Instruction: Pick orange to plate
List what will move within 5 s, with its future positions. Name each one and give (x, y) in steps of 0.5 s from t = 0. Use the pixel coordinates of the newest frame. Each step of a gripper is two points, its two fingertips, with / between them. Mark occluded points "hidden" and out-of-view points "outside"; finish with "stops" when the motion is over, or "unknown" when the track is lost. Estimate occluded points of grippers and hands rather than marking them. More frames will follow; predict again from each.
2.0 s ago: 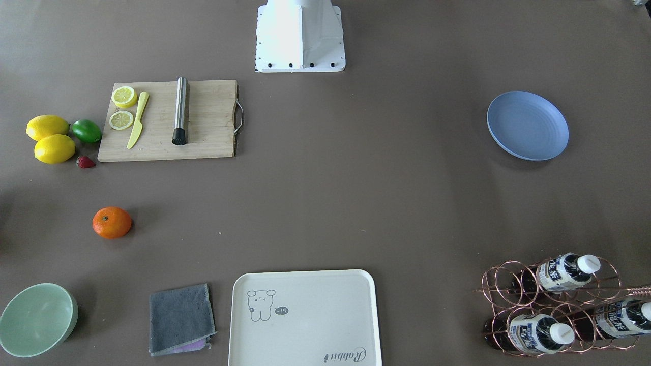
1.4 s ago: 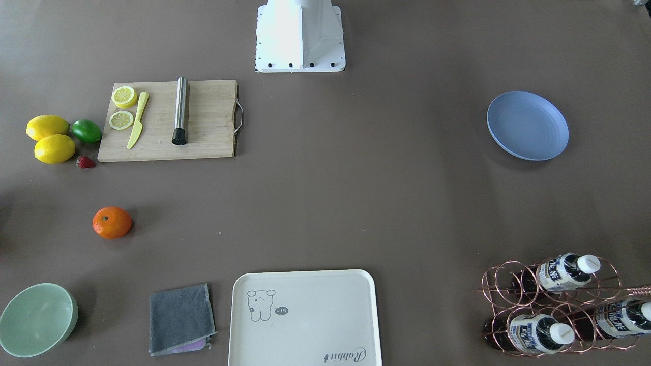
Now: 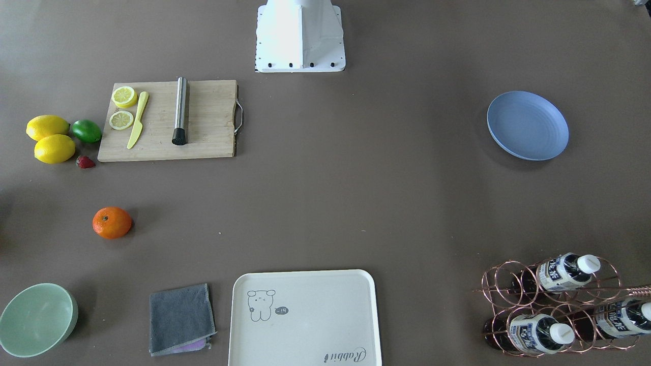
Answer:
blue plate: (528, 125) (528, 125) (528, 125) (528, 125) (528, 125) (528, 125) (528, 125) (528, 125) (526, 122) (510, 117) (445, 140)
robot's left gripper: outside outside outside outside/(629, 124) (622, 145)/(592, 137) (594, 144)/(567, 134) (577, 141)/(553, 130) (567, 139)/(552, 131) (560, 134)/(555, 132) (551, 126)/(550, 125) (516, 143)/(515, 143)
robot's right gripper: outside outside outside (7, 156)/outside (44, 158)/(2, 163) stops

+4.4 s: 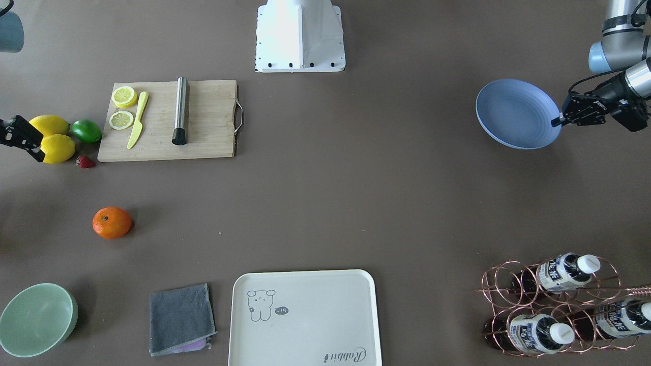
blue plate: (519, 114) (454, 137) (389, 159) (350, 167) (322, 170) (306, 171) stops
robot's left gripper: (552, 126)/(551, 125) (525, 140)/(524, 140) (439, 163)/(438, 162) (360, 161)/(358, 161) (347, 166)/(345, 165) (353, 167)/(341, 166) (426, 180)/(394, 177) (562, 171)/(526, 164) outside/(642, 133) outside outside
robot's right gripper: (45, 160)/(3, 165) (46, 160)/(3, 166) (47, 161)/(4, 166) (48, 162)/(5, 167) (49, 165)/(7, 171) (51, 166)/(9, 172) (59, 178)/(16, 184) (62, 183)/(19, 189) (67, 189)/(24, 195) (93, 219)/(50, 225) (130, 221)/(89, 225)

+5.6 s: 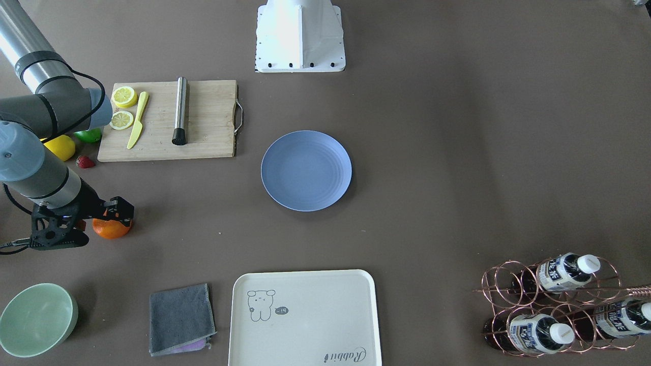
orange: (112, 223) (112, 223) (124, 220) (166, 209) (208, 197) (250, 184) (292, 171) (305, 167) stops
robot's right gripper: (130, 222)/(90, 226) (134, 220)/(95, 225) (134, 222)/(99, 226) (167, 213)/(136, 217) (260, 186)/(231, 184) (311, 170)/(283, 166) (314, 172)/(287, 167) (319, 171)/(285, 167) (291, 187)/(251, 184) (134, 200)/(84, 205) outside

